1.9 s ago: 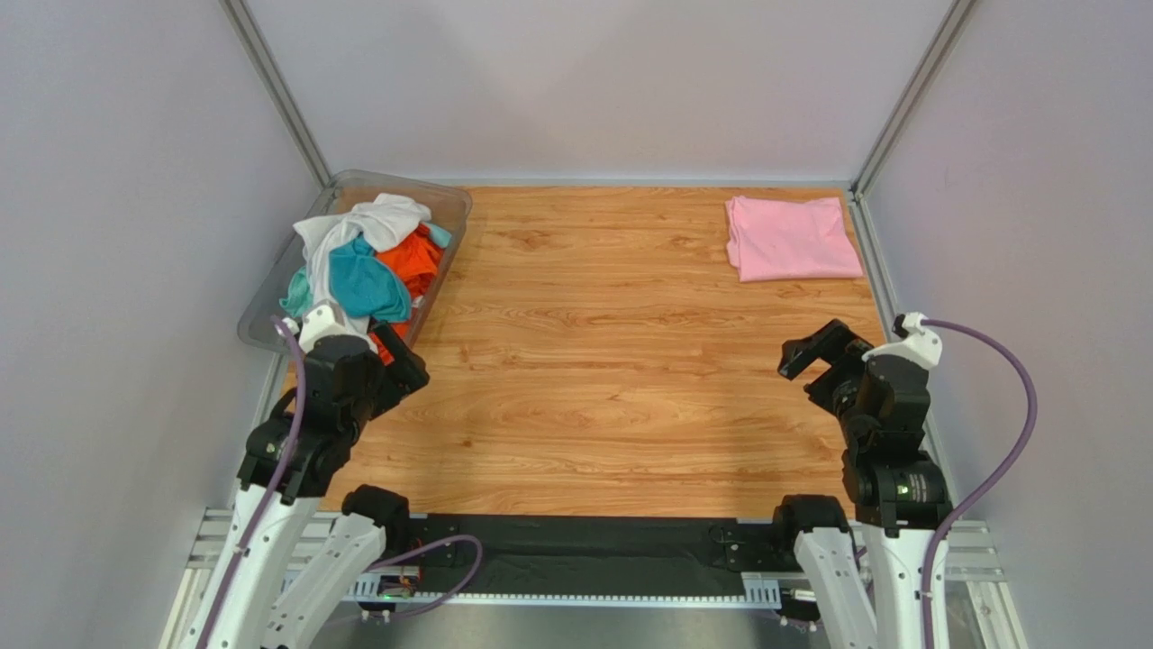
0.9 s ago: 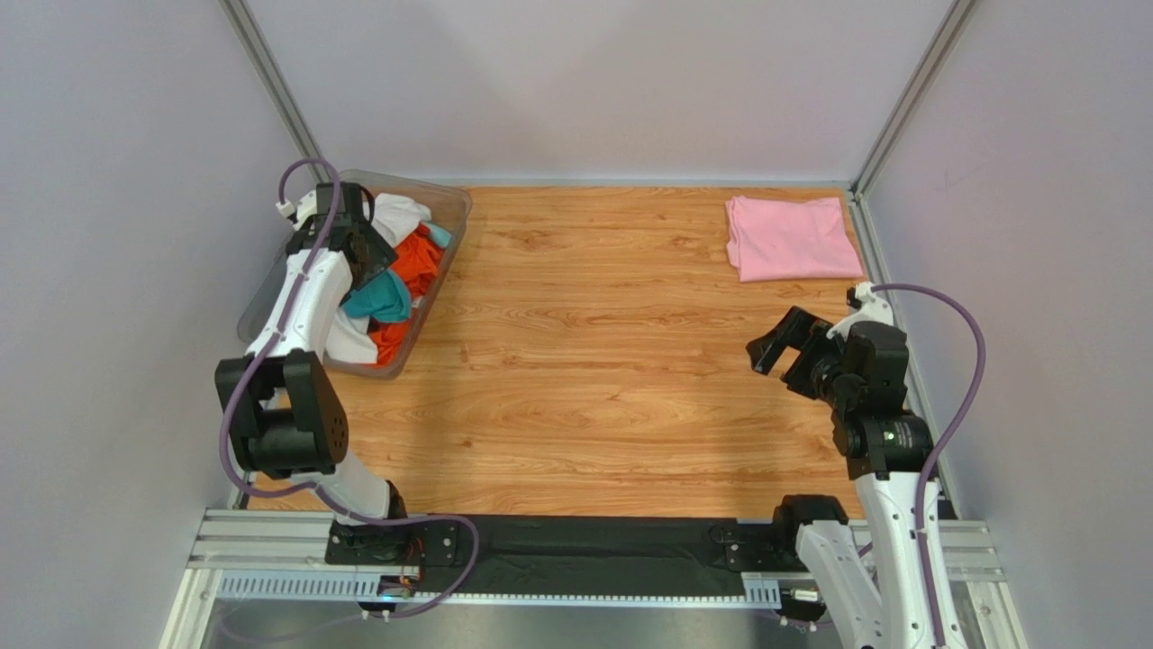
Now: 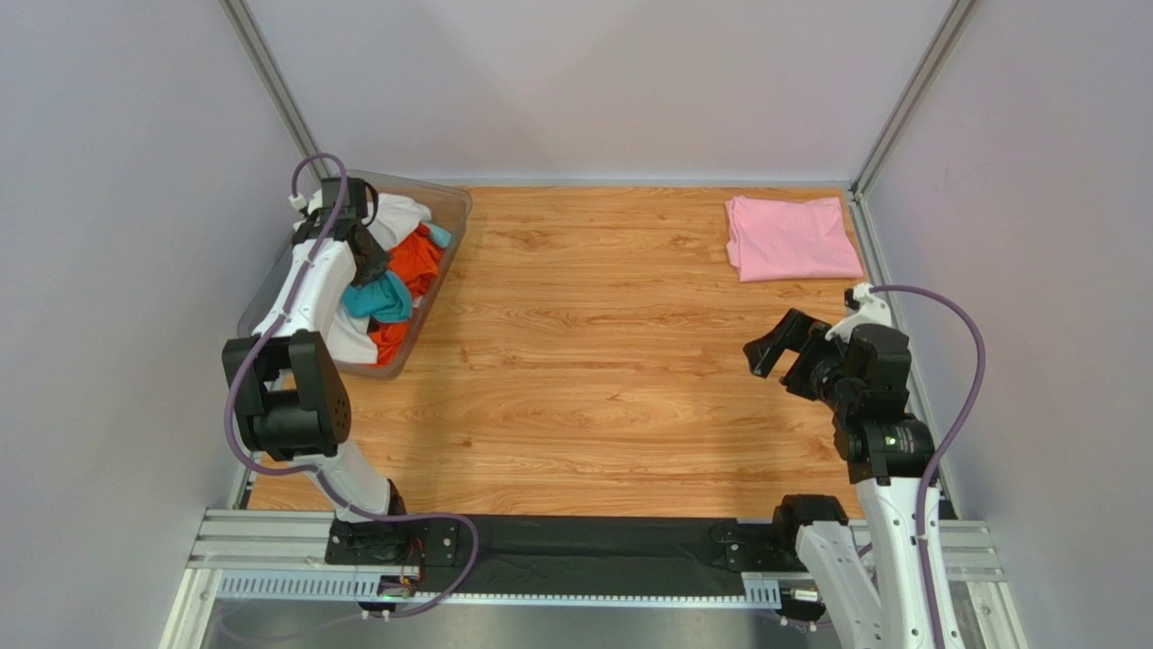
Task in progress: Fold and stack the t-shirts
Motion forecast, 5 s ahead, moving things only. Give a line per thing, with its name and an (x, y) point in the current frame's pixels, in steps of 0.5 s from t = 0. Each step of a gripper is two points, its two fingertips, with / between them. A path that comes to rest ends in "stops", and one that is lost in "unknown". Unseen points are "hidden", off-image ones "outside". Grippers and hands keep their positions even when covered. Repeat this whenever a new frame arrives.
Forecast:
teal t-shirt: (371, 288) (370, 266) (337, 233) (346, 207) (434, 192) (551, 226) (600, 281) (598, 323) (587, 324) (584, 324) (602, 345)
robot's left gripper: (373, 276)/(373, 276) (359, 257)/(359, 257) (277, 120)/(277, 120) (265, 34)/(265, 34) outside (552, 27)/(552, 27) (597, 141)/(597, 141) (507, 285)/(507, 285) (496, 292)/(496, 292) (489, 293)/(489, 293) (470, 287)/(470, 287)
robot's right gripper: (748, 346)/(795, 364) (748, 346)/(795, 364) (749, 346)/(796, 363) (749, 346)/(796, 363) (749, 345)/(797, 362) (751, 345)/(798, 362) (741, 349)/(787, 363) (653, 390)/(698, 387) (629, 360)/(661, 351) (637, 351)/(638, 351) (670, 344)/(670, 344)

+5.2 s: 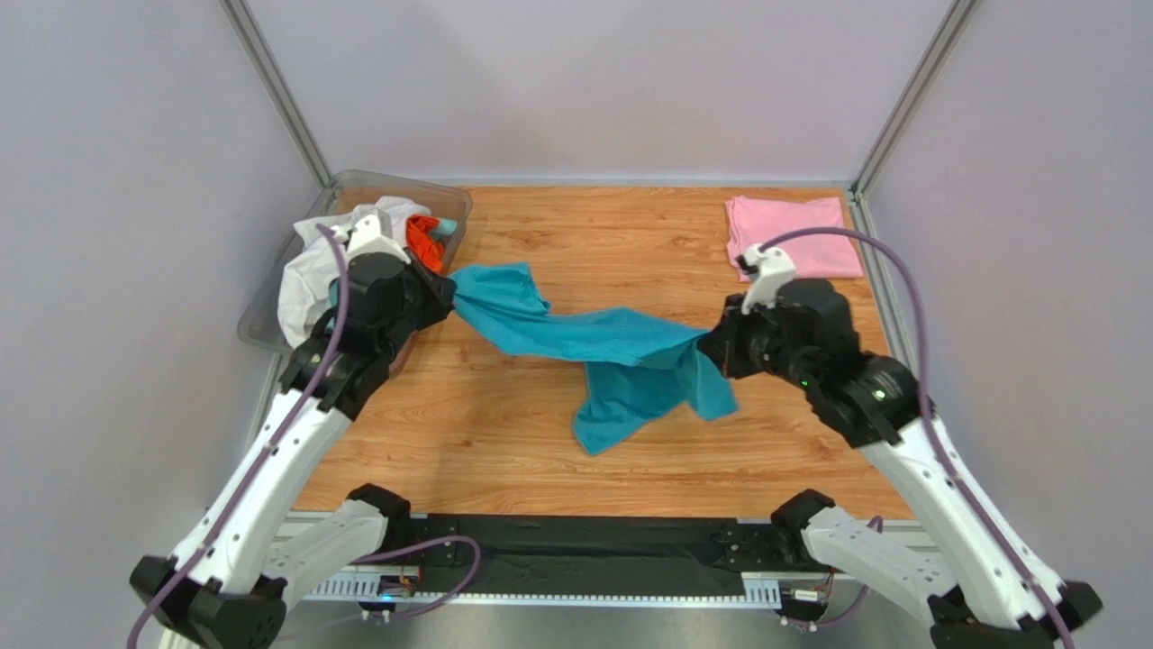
teal t-shirt: (609, 353) (604, 364) (604, 269) (619, 219) (609, 339) (609, 339) (609, 346) (606, 395) (602, 409) (603, 413) (594, 433)
robot's left gripper: (452, 282)/(452, 282) (421, 256)/(421, 256) (487, 89)/(487, 89) (457, 202)/(457, 202) (455, 379)/(497, 359) (484, 393)/(528, 378) (485, 407)/(530, 393) (463, 403)/(507, 385) (464, 399)/(508, 381) (473, 390)/(517, 373) (483, 343)/(528, 330)
robot's right gripper: (701, 343)/(701, 343) (743, 313)/(743, 313) (750, 128)/(750, 128) (755, 257)/(755, 257) (670, 441)/(713, 433) (659, 404)/(707, 402) (647, 419)/(695, 416) (555, 544)/(596, 514) (576, 405)/(623, 392) (664, 389)/(711, 397) (663, 454)/(709, 464)

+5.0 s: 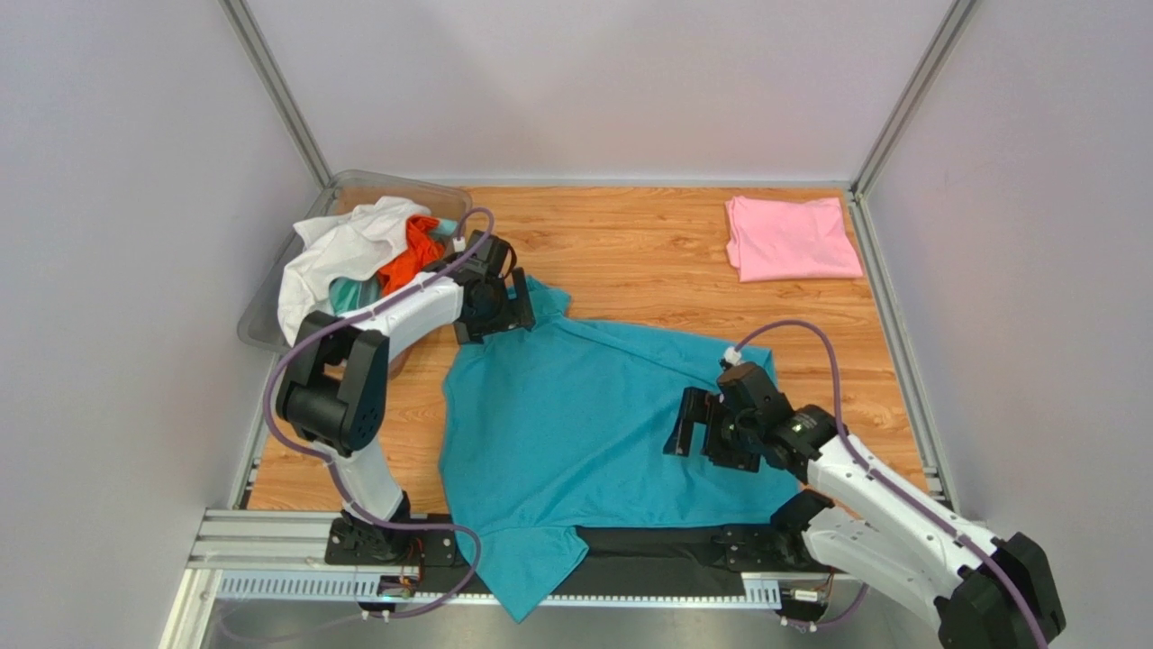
teal t-shirt: (593, 434) (593, 434) (593, 433) (591, 431) (588, 431) (587, 430) (590, 426) (594, 420) (594, 420) (594, 416) (588, 397)
robot's left gripper: (484, 340)/(529, 328) (487, 394)/(532, 384) (480, 413)/(526, 403) (474, 411)/(520, 401) (470, 412)/(517, 402) (467, 413)/(514, 403) (464, 414)/(511, 405) (461, 412)/(508, 403) (482, 347)/(530, 339) (506, 310)/(549, 301) (501, 269)/(542, 257)
robot's right gripper: (666, 449)/(713, 460) (711, 393)/(751, 411) (720, 386)/(746, 397) (720, 375)/(741, 384) (721, 378)/(736, 385) (728, 375)/(728, 375) (726, 313)/(726, 313) (721, 252)/(733, 260) (681, 301)/(723, 317) (673, 366)/(716, 379) (675, 365)/(718, 380)

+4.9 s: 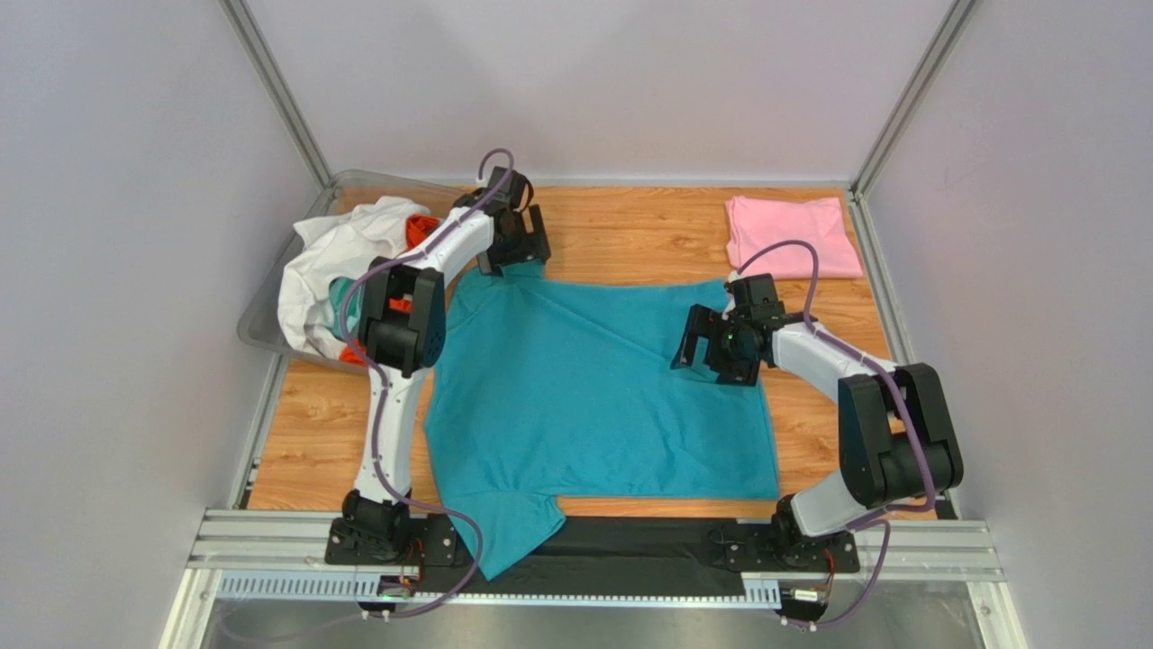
teal t-shirt: (587, 397) (591, 398) (594, 398) (594, 398) (593, 368) (593, 353) stops
robot's left gripper: (502, 274)/(543, 262) (497, 279)/(538, 266) (493, 305)/(540, 295) (480, 359)/(526, 352) (480, 326)/(523, 316) (484, 300)/(529, 291) (474, 480)/(523, 481) (478, 508)/(508, 506) (504, 509)/(504, 509) (502, 502)/(502, 502) (499, 487)/(499, 487)
robot's right gripper: (674, 366)/(717, 380) (680, 364)/(723, 378) (693, 360)/(739, 374) (688, 340)/(733, 354) (685, 301)/(727, 317) (690, 289)/(734, 305) (723, 357)/(768, 381) (720, 369)/(764, 393) (738, 381)/(780, 413) (737, 425)/(771, 464) (740, 430)/(752, 443)

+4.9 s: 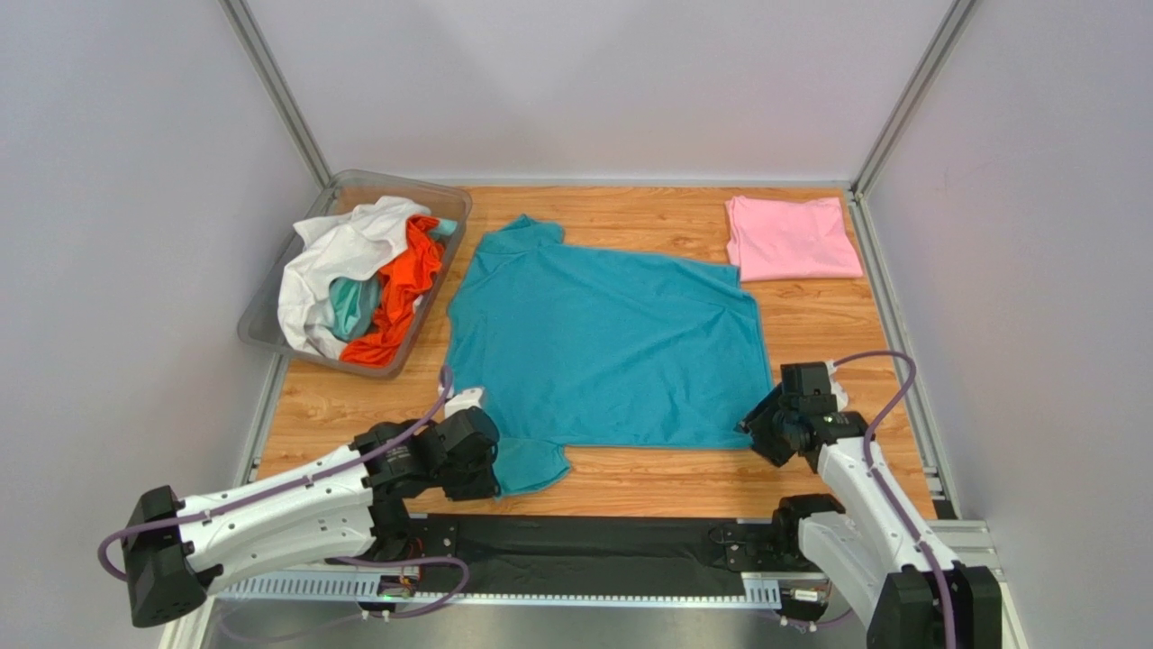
teal t-shirt: (596, 350) (598, 348) (603, 336) (603, 328) (600, 323) (600, 319) (600, 319) (599, 323) (596, 349) (587, 393) (584, 393)
robot's left gripper: (498, 489)/(498, 489) (508, 468)/(508, 468) (511, 405)/(511, 405) (502, 356)/(502, 356) (502, 317)/(502, 317) (505, 301)/(505, 301) (479, 293)/(524, 287) (497, 342)/(540, 333) (484, 399)/(526, 387) (464, 413)/(509, 401) (484, 299)/(531, 290)
robot's right gripper: (739, 429)/(754, 446) (746, 436)/(747, 436) (740, 402)/(740, 402) (737, 357)/(737, 357) (730, 335)/(730, 335) (731, 324)/(732, 325) (715, 302)/(756, 328) (690, 332)/(735, 349) (689, 385)/(735, 401) (697, 394)/(746, 412) (706, 364)/(756, 382)

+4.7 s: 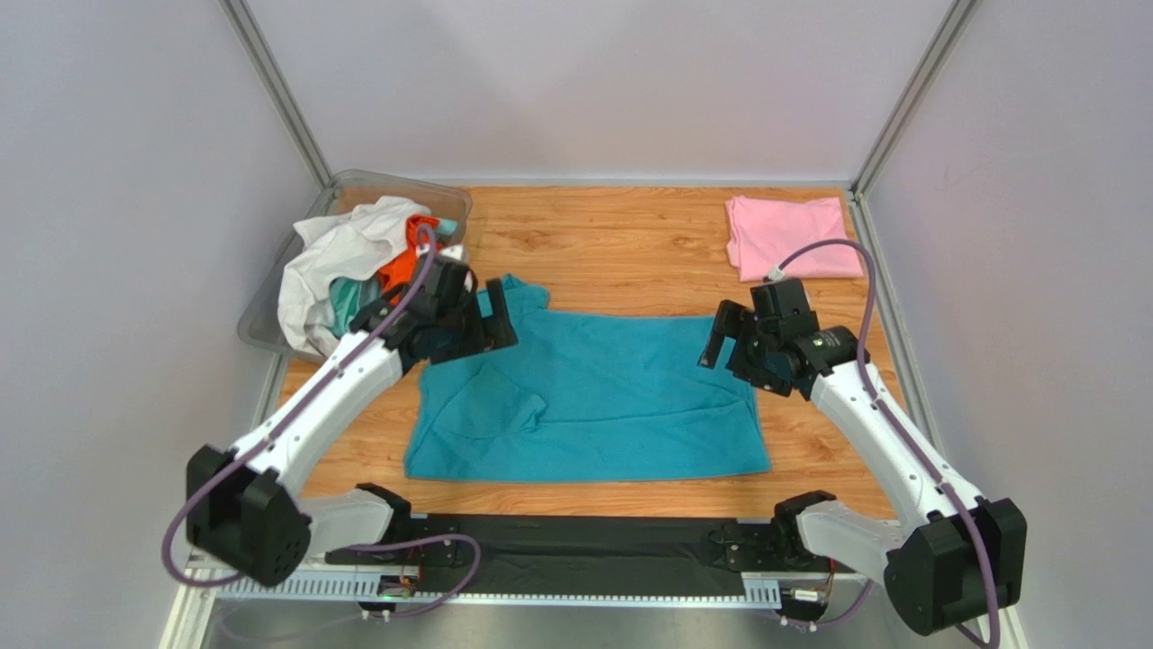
robot's left gripper: (467, 352)/(515, 340) (492, 281)/(534, 275) (493, 278)/(513, 276) (502, 280)/(502, 280) (496, 269)/(496, 269) (487, 260)/(487, 260) (487, 263)/(487, 263) (485, 272)/(485, 272) (480, 278)/(480, 278) (466, 315)/(466, 315) (452, 355)/(452, 355)
robot's right gripper: (702, 362)/(752, 381) (710, 371)/(760, 388) (715, 374)/(765, 391) (720, 375)/(770, 393) (725, 373)/(775, 393) (726, 345)/(774, 366) (717, 297)/(749, 312) (724, 301)/(731, 304) (725, 307)/(725, 307) (730, 323)/(730, 323) (740, 335)/(740, 335)

